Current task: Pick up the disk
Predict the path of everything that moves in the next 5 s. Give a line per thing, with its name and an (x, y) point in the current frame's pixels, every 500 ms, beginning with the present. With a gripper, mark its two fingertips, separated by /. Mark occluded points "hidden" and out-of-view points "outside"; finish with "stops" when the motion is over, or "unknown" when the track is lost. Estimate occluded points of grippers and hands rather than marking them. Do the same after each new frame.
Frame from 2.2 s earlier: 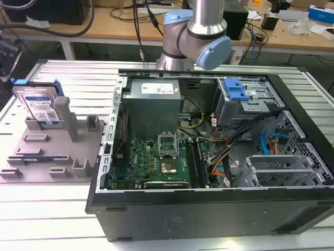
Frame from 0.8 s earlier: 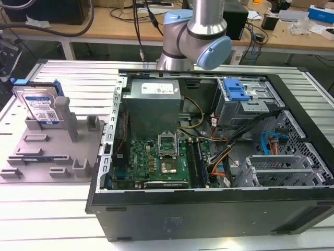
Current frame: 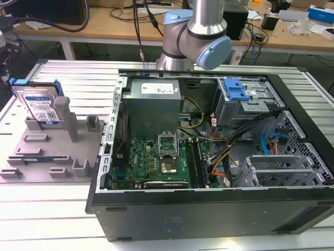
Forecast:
gripper: (4, 90)/(4, 90) (4, 90)/(3, 90) (3, 90)/(3, 90) (8, 89)/outside (12, 86)/outside (11, 87)/outside (11, 87)/outside (10, 87)/outside stops

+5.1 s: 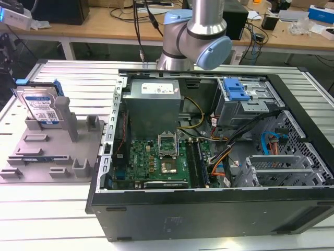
gripper: (9, 87)/outside (8, 84)/outside (14, 76)/(5, 87) (18, 70)/(10, 80) (18, 70)/(10, 80) (19, 71)/(11, 80) (20, 73)/(12, 83) (21, 75)/(13, 84) (22, 76)/(15, 86) (23, 77)/(15, 87) (24, 79)/(16, 89)

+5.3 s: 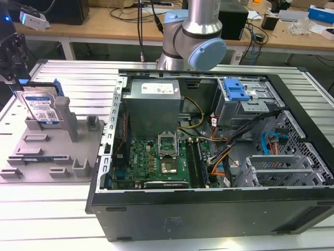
gripper: (24, 80)/(17, 89) (25, 80)/(17, 90) (25, 81)/(18, 91) (26, 82)/(19, 92) (27, 83)/(20, 93) (27, 84)/(20, 94) (28, 85)/(21, 95) (28, 87)/(22, 96) (29, 88)/(22, 97) stops

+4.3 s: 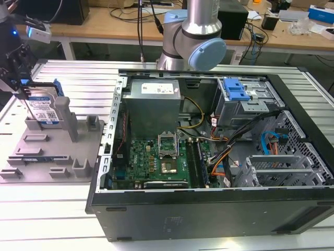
hard disk in blue caddy: (42, 105) (42, 105) (42, 105) (42, 105) (42, 105) (42, 105) (42, 104) (42, 104) (40, 101) (38, 96) (34, 87)
gripper: (29, 88)/(22, 98) (29, 89)/(23, 98) (29, 90)/(23, 97) (29, 90)/(24, 97) (29, 90)/(24, 97) (29, 90)/(24, 97) (29, 90)/(24, 97) (28, 89)/(23, 96) (26, 86)/(21, 93) (24, 82)/(19, 89) (20, 75)/(14, 81)

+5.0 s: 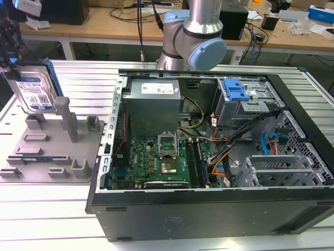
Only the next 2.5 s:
hard disk in blue caddy: (34, 87) (30, 79) (26, 70) (21, 61) (16, 50) (11, 40)
gripper: (20, 75)/(14, 81) (11, 61)/(5, 67) (6, 51)/outside outside outside outside

